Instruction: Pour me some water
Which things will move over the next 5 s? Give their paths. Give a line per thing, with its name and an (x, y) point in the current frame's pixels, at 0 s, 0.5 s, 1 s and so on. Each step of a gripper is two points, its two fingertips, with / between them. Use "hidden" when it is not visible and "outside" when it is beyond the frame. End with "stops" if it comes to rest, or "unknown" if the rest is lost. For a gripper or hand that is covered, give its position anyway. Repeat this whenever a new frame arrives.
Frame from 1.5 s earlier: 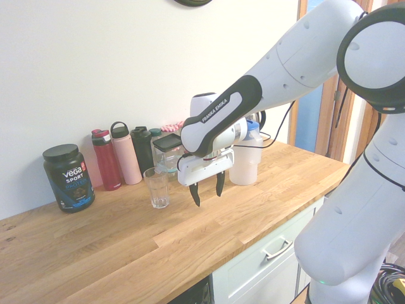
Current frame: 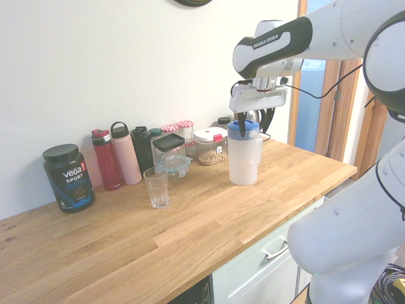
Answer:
translucent pitcher with blue lid: (244, 153) (244, 153) (244, 153) (242, 153) (242, 152) (241, 151) (227, 144) (208, 145) (196, 153) (190, 160) (196, 159)
robot gripper: (243, 137)/(264, 133) (247, 143)/(266, 138) (244, 148)/(263, 141) (245, 148)/(258, 142) (247, 147)/(256, 142) (249, 146)/(254, 143) (239, 136)/(243, 133) (222, 134)/(225, 130) (209, 139)/(211, 134) (199, 144)/(201, 139) (202, 142)/(203, 137)

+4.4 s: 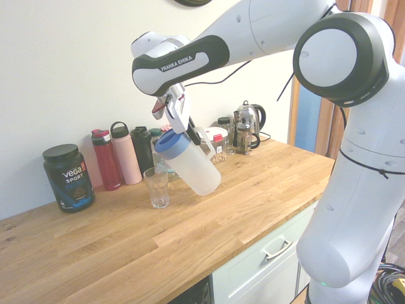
translucent pitcher with blue lid: (189, 160) (197, 159) (194, 159) (194, 157) (195, 155) (204, 141) (219, 145) (230, 146) (235, 145) (238, 151) (239, 155)
robot gripper: (198, 145)/(200, 140) (203, 142)/(204, 137) (197, 141)/(198, 136) (194, 140)/(194, 135) (196, 138)/(196, 133) (211, 124)/(213, 120) (229, 131)/(232, 128) (241, 137)/(246, 134) (244, 141)/(249, 138) (246, 145)/(254, 143) (247, 149)/(258, 146)

